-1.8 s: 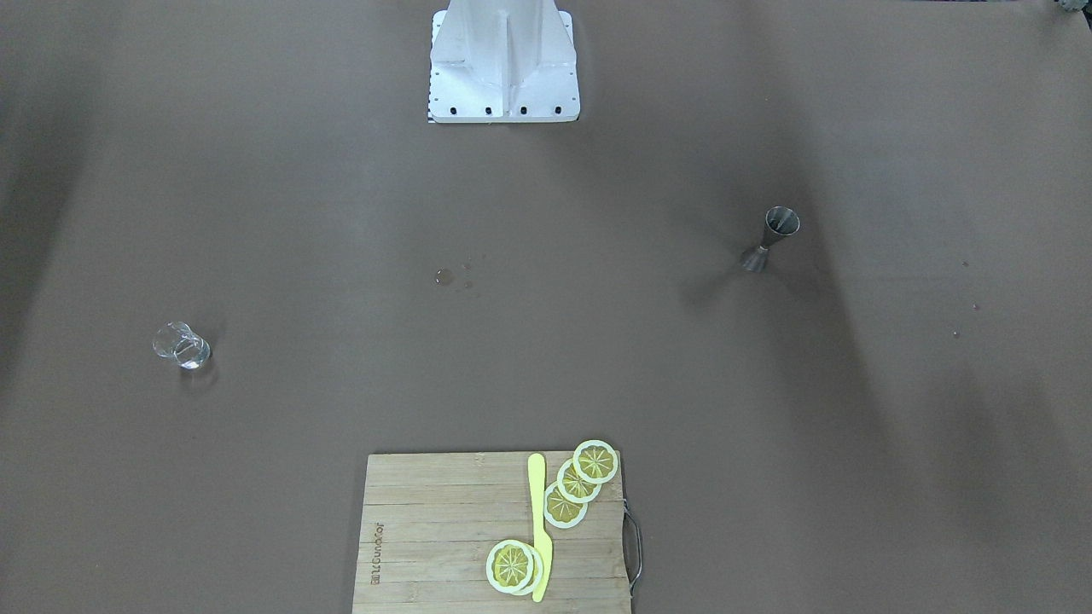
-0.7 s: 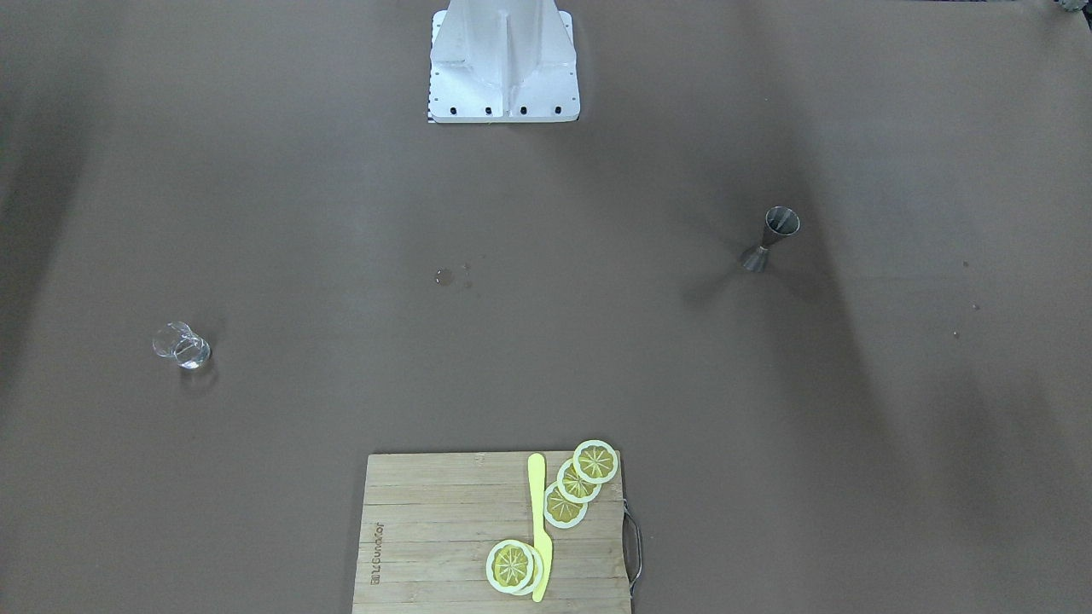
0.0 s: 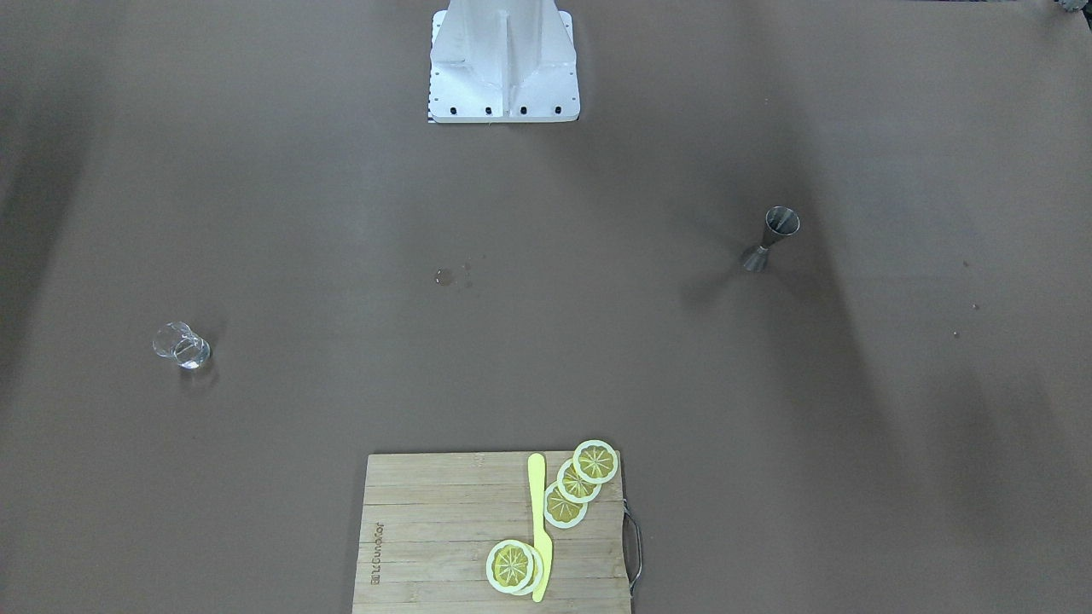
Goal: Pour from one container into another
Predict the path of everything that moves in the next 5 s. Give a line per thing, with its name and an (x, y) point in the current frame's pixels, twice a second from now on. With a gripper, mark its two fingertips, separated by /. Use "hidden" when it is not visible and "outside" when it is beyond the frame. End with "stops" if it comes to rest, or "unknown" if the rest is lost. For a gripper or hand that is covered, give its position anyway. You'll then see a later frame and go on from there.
robot's left gripper: outside outside outside outside outside outside outside outside (1035, 131)/(974, 144) (923, 104)/(863, 118) (855, 111)/(801, 131)

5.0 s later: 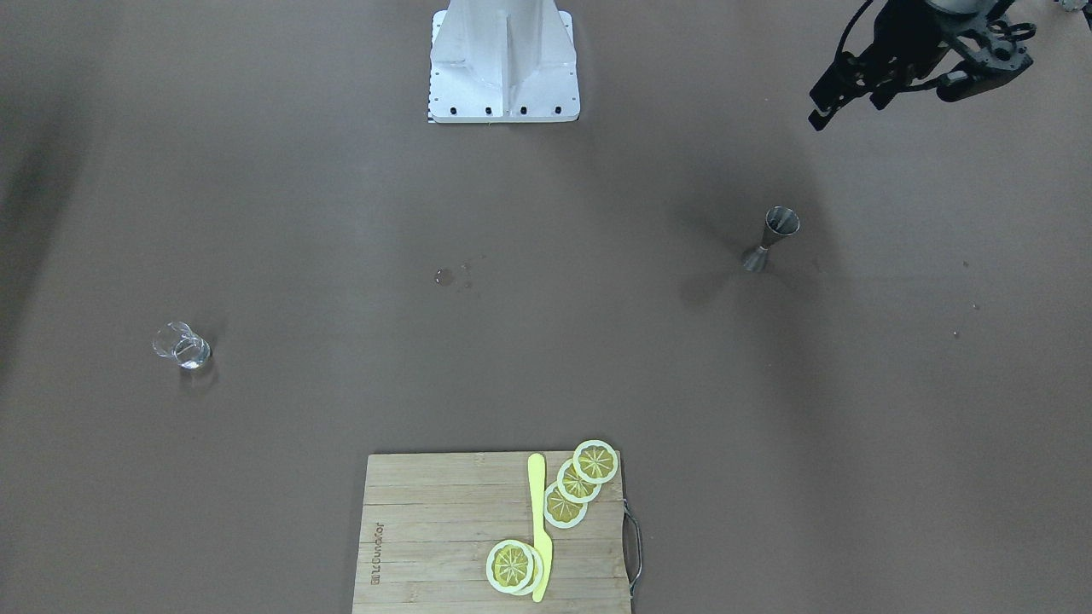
robot's left gripper: (860, 110)/(805, 130) (845, 110)/(795, 127) (865, 102)/(822, 115) (839, 93)/(794, 105) (799, 69)/(754, 74) (764, 78)/(722, 84) (735, 115)/(687, 113) (734, 122)/(681, 115) (772, 146)/(717, 145) (781, 163)/(725, 163) (789, 176)/(732, 176)
robot's right gripper: outside outside outside outside outside outside (61, 216)/(2, 259) (86, 253)/(33, 301) (98, 264)/(51, 317) (102, 260)/(57, 313) (109, 265)/(67, 320)

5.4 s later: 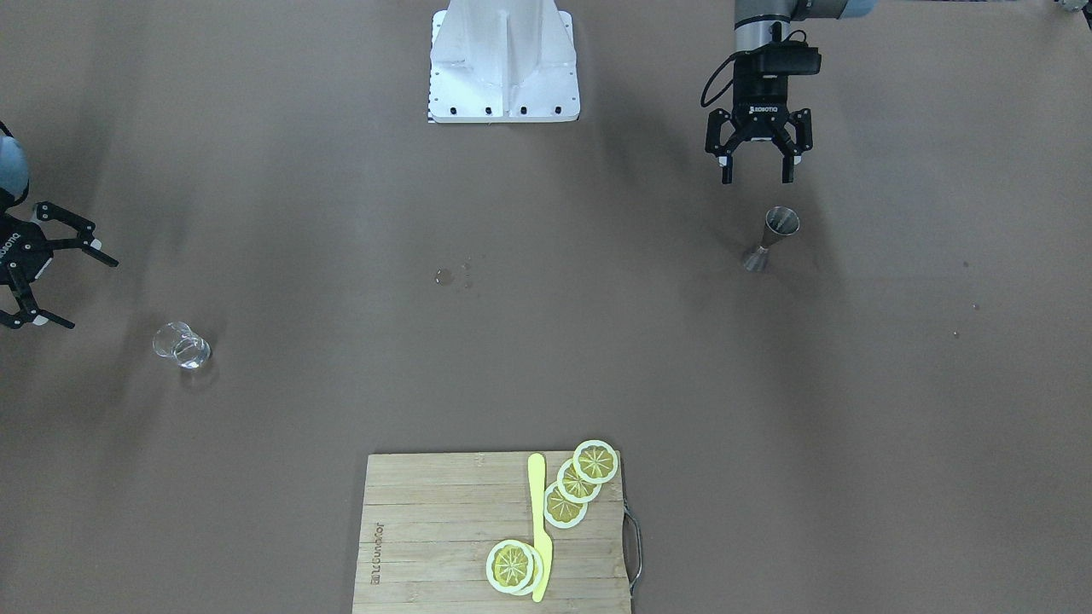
robot's left gripper: (786, 184)/(730, 185) (782, 190)/(727, 191) (784, 194)/(729, 196) (785, 202)/(730, 205) (795, 212)/(741, 217) (791, 223)/(737, 228) (790, 230)/(736, 236) (802, 235)/(747, 243) (791, 243)/(737, 251) (791, 249)/(740, 257) (802, 256)/(754, 264)
robot's right gripper: (115, 267)/(75, 324) (121, 270)/(82, 327) (124, 250)/(92, 308) (123, 279)/(92, 337) (142, 297)/(113, 355) (164, 299)/(137, 356) (175, 311)/(148, 367) (183, 324)/(154, 380) (191, 324)/(163, 380) (197, 323)/(171, 377) (200, 323)/(176, 374)

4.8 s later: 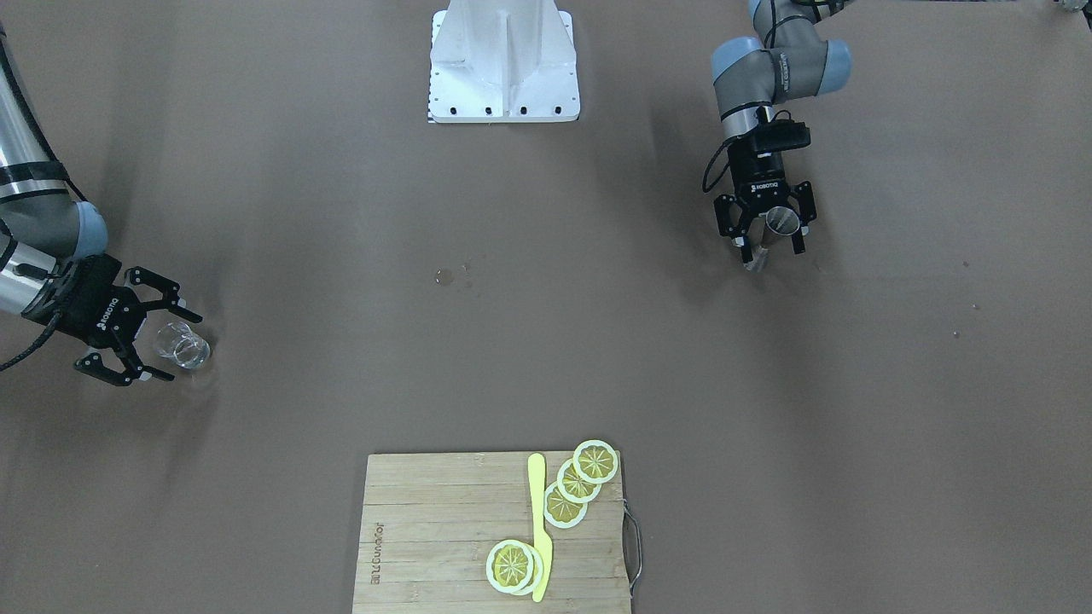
robot's left gripper: (798, 254)/(750, 262) (799, 256)/(752, 264) (787, 256)/(742, 263) (790, 254)/(746, 260) (786, 250)/(743, 255) (784, 246)/(739, 251) (790, 247)/(746, 252) (794, 252)/(753, 257) (783, 256)/(763, 259) (779, 256)/(766, 258) (770, 253)/(757, 255)

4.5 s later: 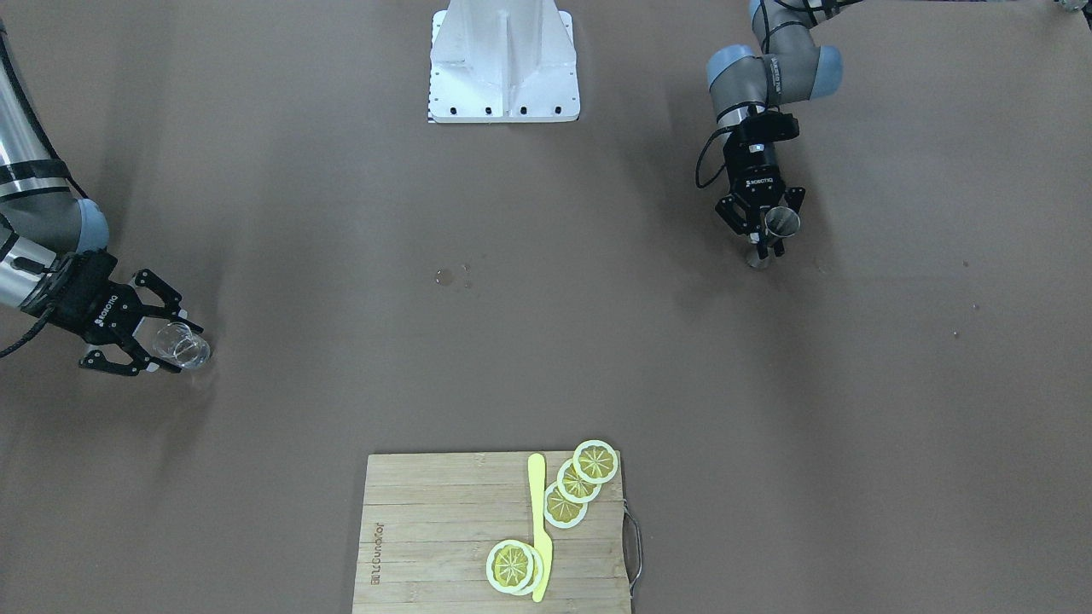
small clear glass cup: (183, 346) (186, 345) (189, 343) (203, 334) (220, 325) (237, 317) (252, 319) (263, 307) (271, 286) (281, 268) (299, 257)
steel double-cone jigger: (773, 237) (754, 230) (734, 223) (717, 208) (696, 198) (673, 191) (639, 204) (587, 222) (527, 241) (477, 255) (471, 251)
robot's left gripper: (779, 256)/(766, 258) (767, 253)/(754, 255) (735, 245)/(722, 245) (722, 232)/(708, 232) (709, 223)/(695, 222) (683, 217)/(669, 214) (637, 234)/(623, 230) (566, 283)/(553, 276) (516, 285)/(505, 275) (473, 282)/(464, 272) (463, 276)/(454, 265)
robot's right gripper: (200, 332)/(181, 368) (201, 334)/(184, 366) (206, 332)/(189, 363) (223, 323)/(206, 356) (241, 308)/(225, 344) (258, 301)/(243, 339) (279, 307)/(263, 346) (312, 276)/(296, 314) (307, 259)/(294, 295) (291, 262)/(283, 295) (306, 255)/(301, 289)

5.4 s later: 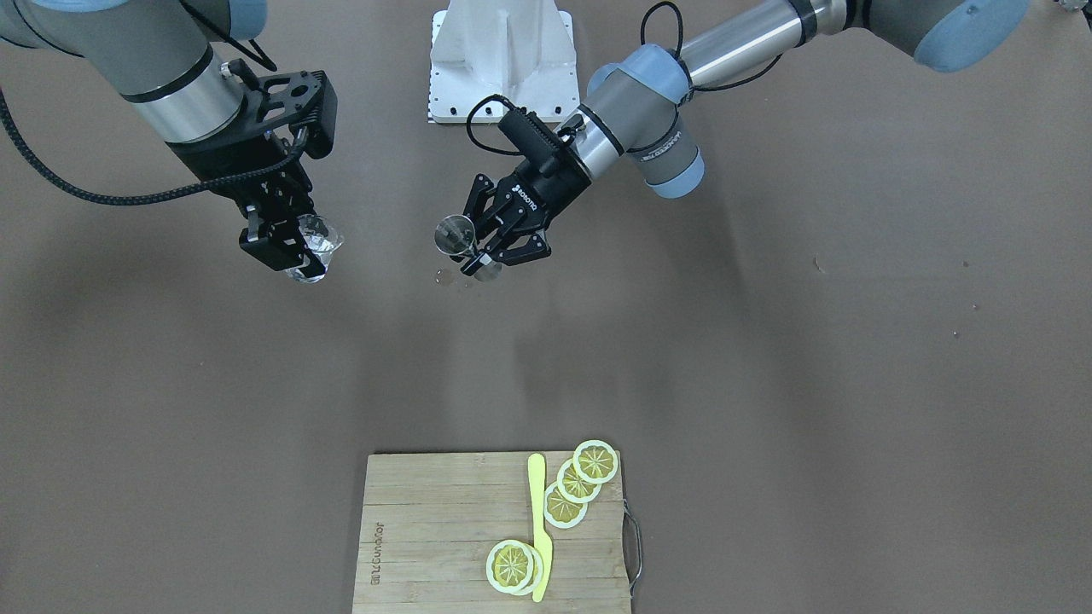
small clear glass cup: (312, 249) (332, 247) (351, 246) (375, 244) (384, 237) (389, 229) (398, 226) (407, 223) (412, 221) stops
steel double-cone jigger: (467, 247) (462, 236) (457, 226) (457, 223) (463, 229) stops
robot's left gripper: (464, 274)/(455, 263) (461, 267)/(452, 256) (450, 251)/(442, 239) (450, 248)/(442, 236) (457, 254)/(449, 243) stops
robot's right gripper: (323, 238)/(320, 271) (342, 218)/(344, 250) (355, 227)/(359, 260) (382, 233)/(388, 266) (386, 220)/(394, 252) (389, 213)/(397, 245) (394, 209)/(402, 242) (408, 206)/(417, 238) stops

